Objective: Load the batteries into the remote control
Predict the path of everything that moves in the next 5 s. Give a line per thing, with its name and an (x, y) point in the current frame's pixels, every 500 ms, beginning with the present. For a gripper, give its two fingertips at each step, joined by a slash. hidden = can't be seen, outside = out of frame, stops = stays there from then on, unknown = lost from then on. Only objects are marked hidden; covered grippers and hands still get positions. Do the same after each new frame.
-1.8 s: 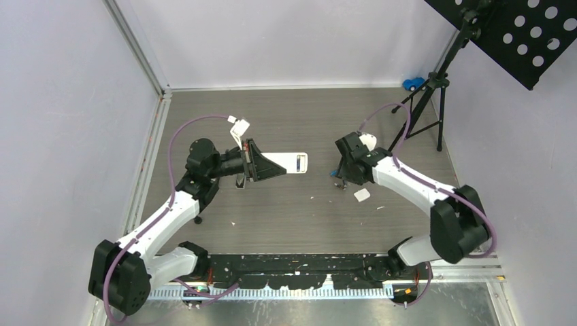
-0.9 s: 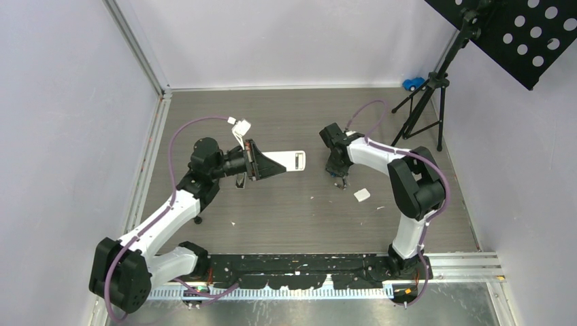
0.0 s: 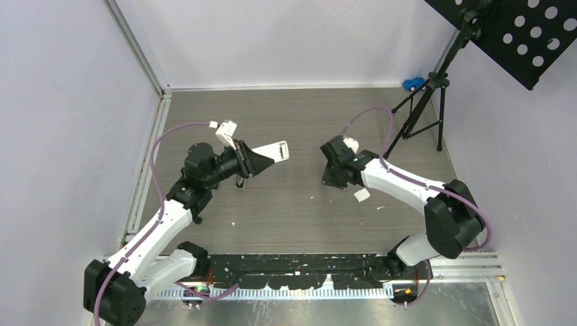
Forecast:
white remote control: (266, 155) (263, 155) (262, 158) (259, 159) (256, 159) (253, 159) (253, 159) (254, 160) (256, 160) (267, 159) (286, 161)
blue battery: hidden hidden hidden hidden hidden (335, 205) hidden hidden hidden hidden (317, 163)
robot's left gripper: (270, 159)/(273, 160) (267, 160)/(270, 160) (265, 163)/(268, 163) (263, 165)/(266, 165) (255, 165)/(259, 165) (257, 163)/(260, 163) (257, 164)/(260, 164) (258, 164)/(261, 164) (259, 165)/(262, 165) (272, 163)/(274, 162) (290, 166)/(291, 164)
robot's right gripper: (326, 182)/(326, 183) (336, 207)/(337, 208) (336, 202)/(340, 211) (327, 174)/(339, 183) (336, 187)/(347, 180) (341, 205)/(349, 197) (338, 208)/(345, 201) (336, 205)/(340, 200) (333, 200)/(336, 197) (331, 161)/(332, 161) (316, 162)/(317, 162)

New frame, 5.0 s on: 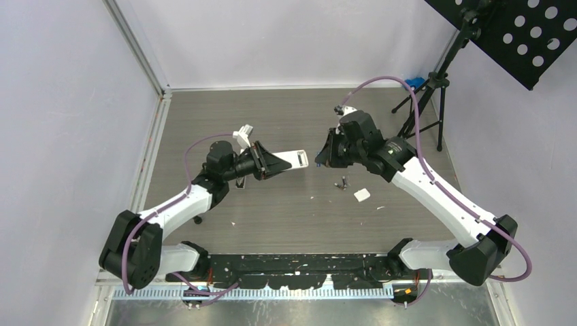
white remote control: (286, 161) (287, 160) (288, 160) (288, 163) (288, 166) (288, 166) (288, 166) (288, 164) (288, 156) (286, 149) (285, 149)
blue battery: (318, 163) (309, 160) (307, 160) (307, 161) (307, 167) (308, 168) (308, 167) hidden (300, 145) stops
robot's left gripper: (289, 166)/(290, 164) (292, 165)/(293, 163) (292, 166)/(293, 164) (292, 168)/(293, 167) (291, 173)/(292, 172) (292, 172)/(293, 171) (292, 171)/(293, 170) (292, 171)/(293, 170) (291, 165)/(291, 162) (289, 153)/(288, 149) (289, 152)/(288, 148)
robot's right gripper: (319, 160)/(319, 160) (308, 161)/(309, 161) (307, 159)/(308, 159) (308, 157)/(310, 157) (307, 165)/(309, 165) (308, 169)/(310, 169) (307, 168)/(311, 168) (304, 165)/(312, 164) (314, 156)/(328, 158) (313, 152)/(322, 160) (306, 139)/(312, 150)

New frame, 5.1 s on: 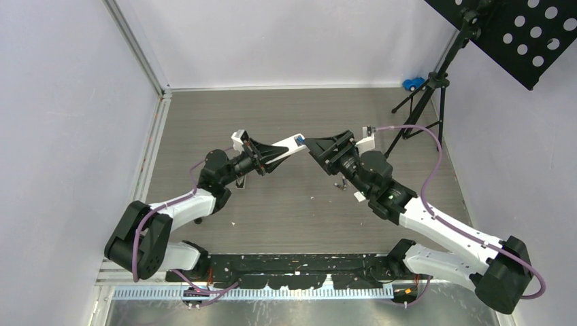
white remote control: (285, 149) (285, 149) (287, 148) (288, 148) (288, 150) (288, 152) (287, 157) (287, 158) (283, 157) stops
blue battery: (299, 140) (299, 140) (302, 140) (303, 140) (304, 145) (305, 150) (305, 157) (305, 159) (302, 156) stops
robot's left gripper: (289, 152)/(288, 148) (289, 152)/(288, 148) (292, 152)/(291, 149) (293, 153)/(292, 149) (290, 153)/(289, 150) (289, 159)/(289, 157) (288, 165)/(288, 163) (287, 166)/(287, 165) (286, 165)/(286, 164) (286, 167)/(286, 165) (285, 170)/(285, 169)
robot's right gripper: (305, 140)/(311, 150) (303, 139)/(308, 149) (303, 139)/(306, 146) (304, 140)/(306, 145) (307, 145)/(315, 154) (302, 152)/(312, 156) (303, 161)/(307, 161) (305, 162)/(308, 161) (303, 157)/(307, 157) (304, 154)/(307, 155) (300, 151)/(306, 153)

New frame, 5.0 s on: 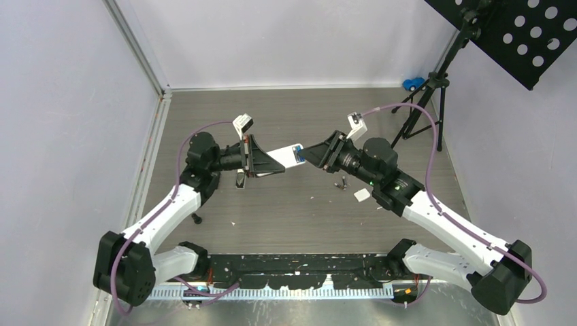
white remote control: (281, 159) (283, 168) (283, 173) (285, 172) (283, 166) (282, 174) (287, 189) (288, 195) stops
blue battery: (299, 154) (301, 164) (301, 171) (303, 172) (302, 168) (299, 177) (302, 195) (303, 200) stops
white battery cover: (362, 195) (362, 195) (362, 195) (362, 195) (362, 195) (362, 195) (362, 195) (362, 195) (361, 195) (355, 196) (348, 199)
robot's left gripper: (285, 169)/(285, 168) (284, 177)/(285, 177) (283, 182)/(284, 182) (284, 181)/(285, 181) (288, 171)/(287, 168) (285, 178)/(286, 177) (291, 199)/(294, 198) (279, 198)/(295, 195) (263, 194)/(285, 193) (261, 184)/(284, 184) (271, 185)/(292, 183)
robot's right gripper: (300, 150)/(305, 152) (315, 161)/(323, 162) (298, 161)/(308, 164) (290, 167)/(292, 167) (293, 161)/(294, 161) (320, 155)/(333, 163) (354, 183)/(374, 190) (358, 191)/(377, 199) (358, 191)/(372, 200) (354, 187)/(372, 198) (357, 189)/(367, 195)

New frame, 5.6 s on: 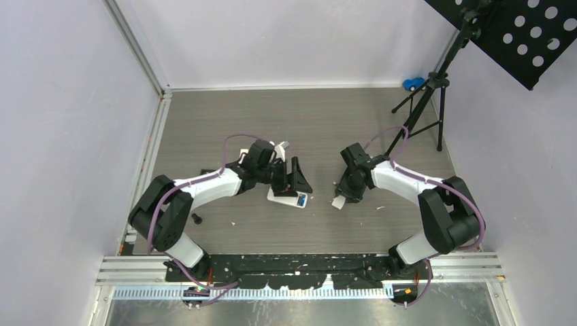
white battery cover: (339, 202) (326, 197) (319, 198) (317, 203) (316, 206) (316, 206) (316, 204) (315, 189) (307, 161) (287, 147) (290, 145)
robot's left gripper: (298, 195)/(312, 190) (306, 200)/(316, 196) (308, 201)/(316, 197) (311, 200)/(316, 197) (294, 195)/(301, 193) (285, 194)/(293, 193) (281, 190)/(288, 188) (280, 187)/(291, 182) (291, 165)/(291, 148) (296, 148)/(284, 128) (291, 141)/(286, 133)
robot's right gripper: (338, 196)/(347, 200) (323, 194)/(331, 198) (315, 189)/(323, 194) (314, 189)/(321, 194) (312, 199)/(320, 201) (311, 200)/(317, 201) (312, 200)/(312, 200) (312, 180)/(312, 180) (312, 146)/(312, 146) (291, 138)/(291, 138) (297, 139)/(297, 139)

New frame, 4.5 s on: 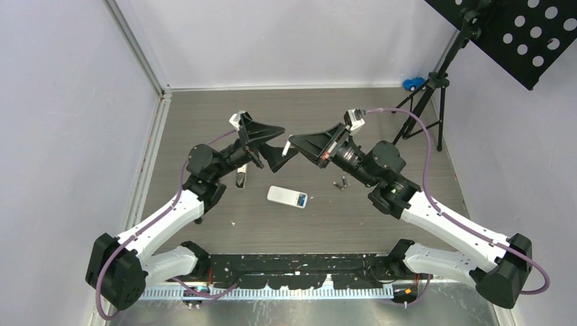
robot's left gripper: (297, 149)/(284, 128) (292, 141)/(286, 133) (289, 135)/(288, 135) (290, 143)/(290, 142) (289, 150)/(289, 145) (264, 174)/(280, 167) (255, 199)/(270, 194) (256, 197)/(272, 193) stops
robot's right gripper: (290, 138)/(290, 138) (297, 139)/(297, 139) (300, 140)/(298, 148) (296, 144)/(297, 149) (296, 147)/(296, 148) (302, 171)/(302, 172) (301, 189)/(301, 190) stops

